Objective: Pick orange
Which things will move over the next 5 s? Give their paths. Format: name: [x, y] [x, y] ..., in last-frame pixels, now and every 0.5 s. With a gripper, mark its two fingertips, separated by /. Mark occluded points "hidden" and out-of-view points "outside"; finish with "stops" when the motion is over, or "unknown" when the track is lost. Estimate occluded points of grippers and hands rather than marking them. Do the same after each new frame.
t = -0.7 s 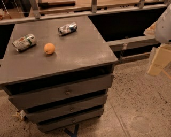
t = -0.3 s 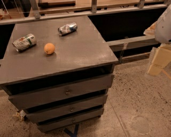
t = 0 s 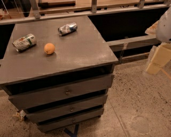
robot gripper: [146, 75]/[146, 32] [132, 62]/[143, 27] [112, 46]/[130, 17] [98, 34]/[118, 9] [92, 39]/[113, 14] [69, 54]/[90, 31] [58, 59]/[80, 38] [54, 61]/[76, 40] [50, 62]/[72, 42] [51, 60]/[75, 39] [53, 57]/[76, 36]

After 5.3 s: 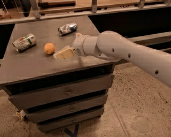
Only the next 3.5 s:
orange: [49, 49] [49, 49] [49, 49] [49, 49] [49, 49] [49, 48] [49, 46] [46, 41]
robot gripper: [55, 56]/[77, 34] [53, 57]/[73, 36] [50, 58]/[68, 37] [48, 57]/[65, 37] [45, 56]/[60, 37] [43, 54]/[55, 39] [44, 49]/[50, 41] [40, 45]/[47, 36]

